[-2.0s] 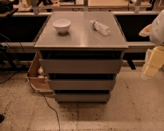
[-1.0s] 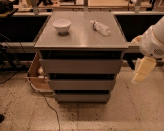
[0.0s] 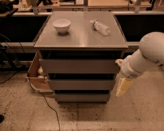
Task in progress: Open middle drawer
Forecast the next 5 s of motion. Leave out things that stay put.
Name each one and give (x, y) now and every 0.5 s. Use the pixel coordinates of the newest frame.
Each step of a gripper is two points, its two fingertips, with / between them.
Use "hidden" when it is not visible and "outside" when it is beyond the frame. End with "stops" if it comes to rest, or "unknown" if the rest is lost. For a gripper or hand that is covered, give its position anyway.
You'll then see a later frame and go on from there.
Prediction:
robot gripper: (116, 62)/(118, 95) (114, 65)/(115, 98) (111, 69)/(111, 100) (105, 73)/(104, 101) (99, 77)/(96, 103) (95, 77)/(92, 102) (92, 78)/(88, 101) (93, 77)/(88, 99) (94, 76)/(89, 97) (94, 75)/(89, 95) (94, 78)/(89, 95)

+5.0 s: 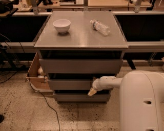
gray drawer: (81, 83) (81, 84) (81, 85) (81, 85) (81, 86) (81, 87) (81, 88) (81, 89) (81, 91) stops
robot gripper: (94, 78)/(89, 95) (94, 79)/(90, 91) (93, 81)/(91, 89) (93, 82)/(90, 94) (93, 82)/(90, 100) (93, 84)/(91, 98) (93, 87)/(91, 95) (93, 89)/(92, 101) (94, 86)/(94, 106) (97, 82)/(96, 106) (98, 82)/(97, 101)

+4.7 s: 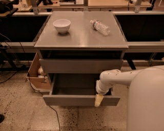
gray drawer: (81, 91) (81, 91) (81, 91) (81, 91) (81, 91) (81, 91) (81, 92) (81, 94) (81, 94) stops
robot gripper: (97, 81)/(97, 106) (98, 83)/(97, 98) (97, 85)/(97, 92) (95, 87)/(96, 88) (94, 87)/(94, 88) (93, 90)/(94, 92) (94, 93)/(94, 95) (95, 97)/(95, 98) (95, 99)/(95, 100) (93, 100)/(94, 101) (92, 102)/(93, 103)

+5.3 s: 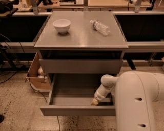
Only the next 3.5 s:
gray drawer: (81, 96) (81, 99) (81, 102) (81, 104) (81, 105) stops
robot gripper: (91, 104)/(93, 105) (92, 108)/(93, 109) (92, 115)/(93, 117) (93, 120)/(94, 121) (94, 120)/(96, 122) (98, 119)/(99, 121) (104, 115)/(106, 117) (109, 106)/(111, 109)

